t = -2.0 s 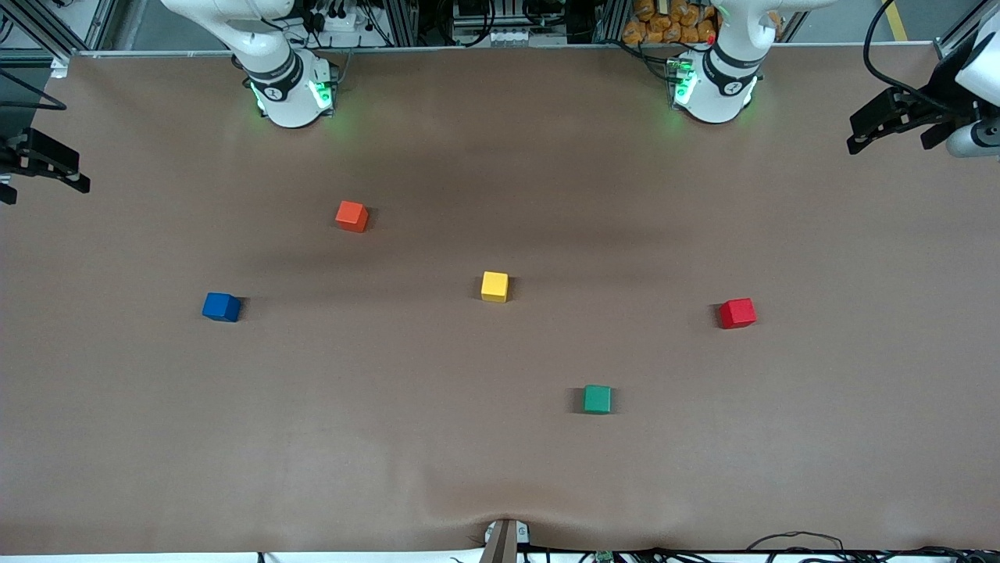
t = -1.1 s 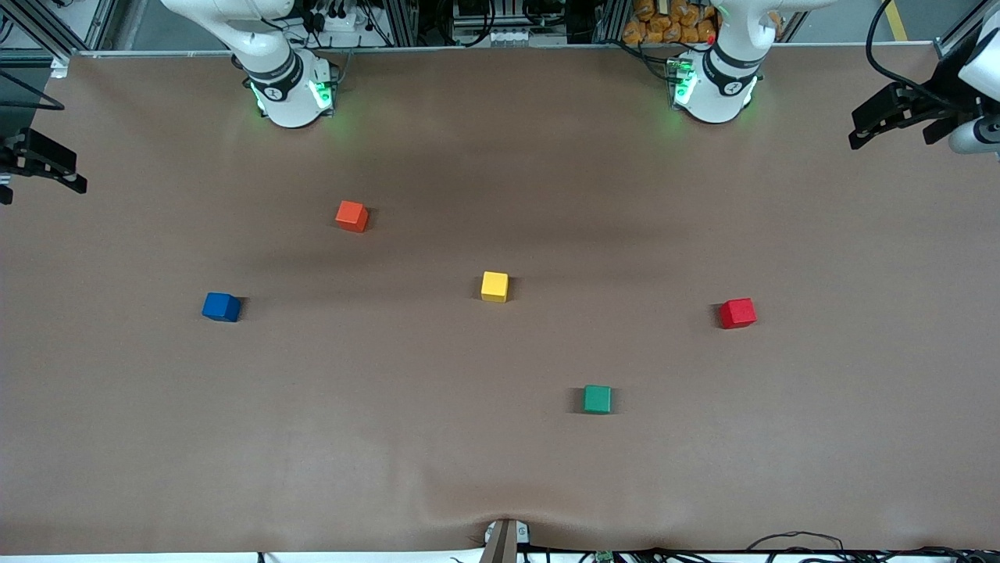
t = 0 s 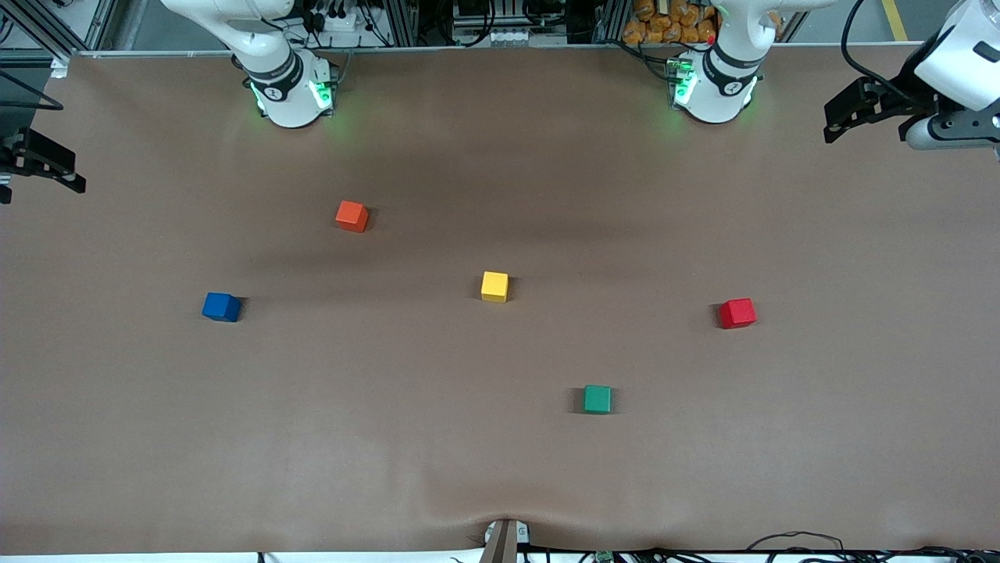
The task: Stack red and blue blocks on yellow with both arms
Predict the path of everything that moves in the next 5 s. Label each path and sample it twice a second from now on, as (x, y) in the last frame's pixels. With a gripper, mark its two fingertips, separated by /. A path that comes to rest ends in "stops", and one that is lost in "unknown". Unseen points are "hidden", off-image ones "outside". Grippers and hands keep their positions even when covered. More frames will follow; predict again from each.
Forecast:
robot's left gripper: (831, 140)/(900, 137) (831, 139)/(900, 136) (830, 140)/(899, 137) (829, 141)/(898, 138) (825, 147)/(893, 144) (824, 147)/(892, 144) (824, 147)/(892, 144) (822, 151)/(889, 148) (818, 157)/(885, 155) (790, 206)/(850, 204) (742, 257)/(793, 248)

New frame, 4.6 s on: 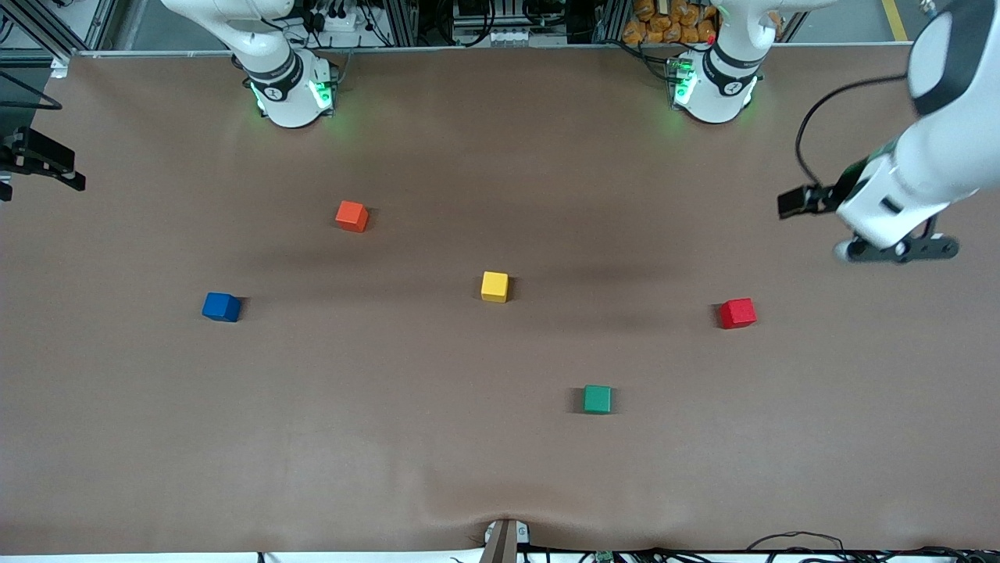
robot's left gripper: (785, 214)/(844, 212) (739, 261)/(789, 251) (719, 288)/(763, 277) (723, 304)/(766, 293) (719, 319)/(759, 307) (719, 318)/(758, 306) (723, 317)/(761, 305) (722, 317)/(756, 307) stops

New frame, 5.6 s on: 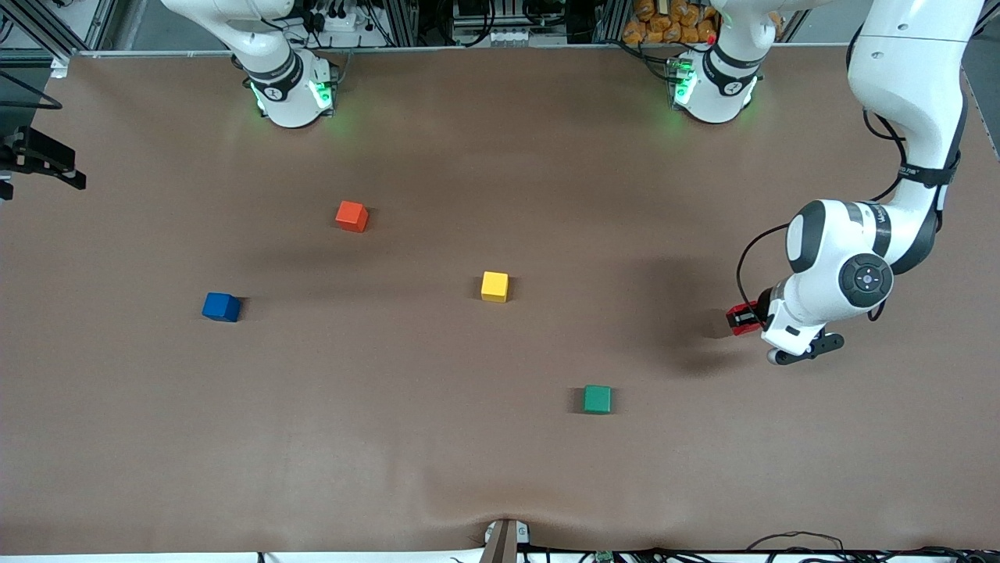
red block: (744, 317) (748, 314) (752, 313) (755, 312) (758, 311) (753, 313) (723, 308) hidden hidden hidden (498, 274)
robot's left gripper: (734, 321)/(757, 314) (738, 317)/(762, 309) (743, 313)/(767, 306) (744, 314)/(769, 306) (748, 313)/(773, 306) (742, 315)/(768, 307) (715, 311)/(741, 303) (679, 305)/(705, 297) (617, 291)/(641, 280) (544, 278)/(563, 261) (506, 272)/(518, 251)

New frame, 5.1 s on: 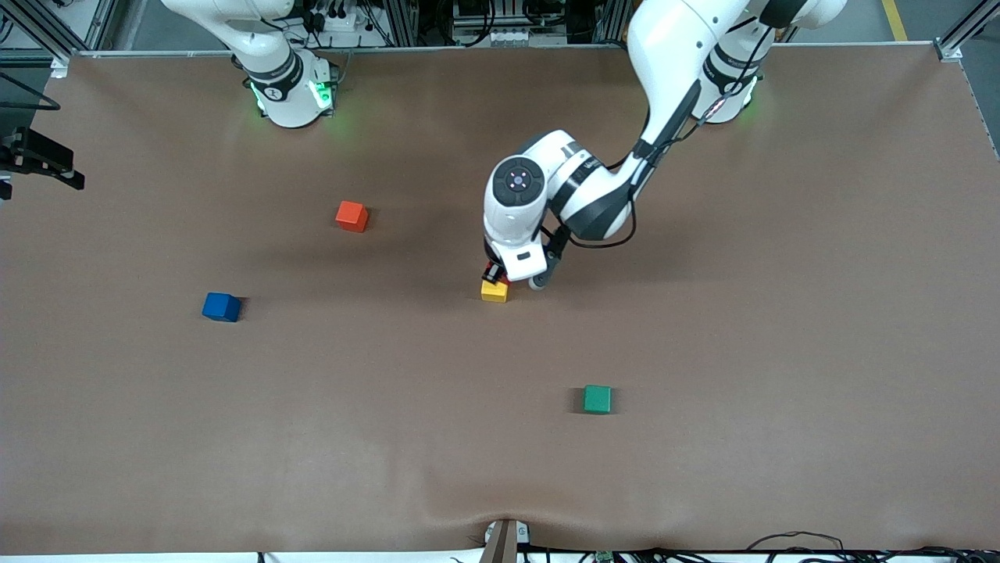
robot's left gripper: (497, 272)/(508, 251) (489, 273)/(496, 251) (489, 280)/(494, 257) (491, 283)/(494, 261) (490, 284)/(493, 261) (492, 288)/(495, 260) (496, 313)/(498, 272) (499, 307)/(510, 264) (587, 308)/(613, 267) (698, 294)/(736, 259) (778, 260)/(825, 231)
robot's right gripper: (13, 193)/(80, 183) (13, 193)/(80, 183) (13, 192)/(81, 183) (14, 192)/(81, 183) (14, 192)/(81, 183) (14, 192)/(81, 183) (15, 194)/(81, 185) (30, 207)/(94, 198) (48, 229)/(106, 222) (58, 243)/(113, 237) (103, 263)/(152, 258)

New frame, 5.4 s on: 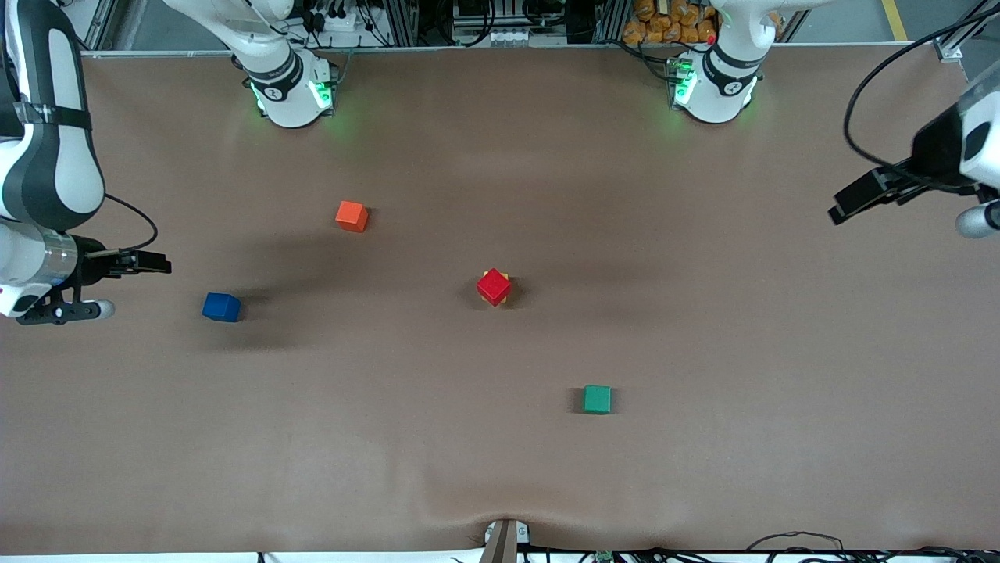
blue block: (222, 306) (222, 306) (222, 306) (222, 306) (222, 306) (220, 306) (220, 305) (221, 301) (221, 298) (234, 299) (282, 303)
robot's left gripper: (836, 220)/(893, 201) (848, 208)/(909, 196) (856, 185)/(919, 173) (847, 179)/(913, 173) (847, 174)/(912, 169) (849, 172)/(916, 167) (847, 168)/(913, 163) (833, 163)/(901, 160) stops
robot's right gripper: (119, 272)/(166, 267) (137, 280)/(182, 277) (161, 293)/(203, 291) (174, 299)/(214, 298) (188, 297)/(226, 297) (197, 298)/(228, 298) (203, 298)/(225, 298) (210, 294)/(232, 293) (201, 290)/(225, 288) (216, 291)/(241, 291) (266, 291)/(292, 293)

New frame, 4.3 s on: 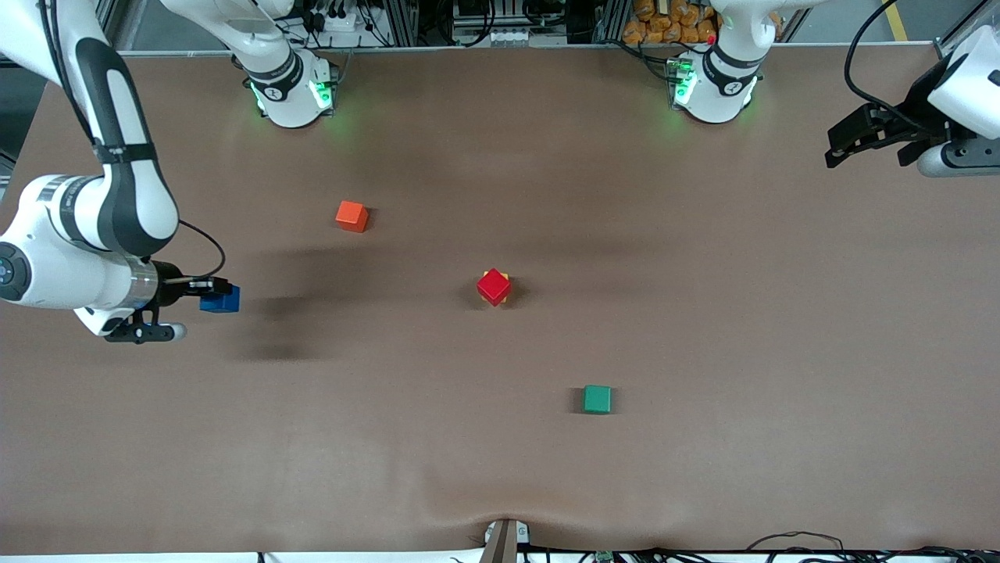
blue block: (220, 297) (264, 303) (320, 302) (383, 300) (439, 297) (469, 290) (487, 283) stops
robot's left gripper: (832, 164)/(899, 162) (831, 164)/(898, 162) (834, 165)/(902, 163) (845, 172)/(915, 168) (860, 184)/(930, 179) (861, 186)/(930, 180) (859, 185)/(928, 180) (854, 184)/(924, 180) (857, 185)/(926, 180) stops
robot's right gripper: (203, 289)/(228, 288) (247, 291)/(273, 293) (308, 288)/(335, 290) (367, 287)/(395, 290) (431, 283)/(458, 287) (464, 276)/(491, 278) (477, 268)/(503, 269) (474, 270)/(500, 272) (476, 269)/(502, 271) (478, 267)/(504, 269) (467, 267)/(510, 270)

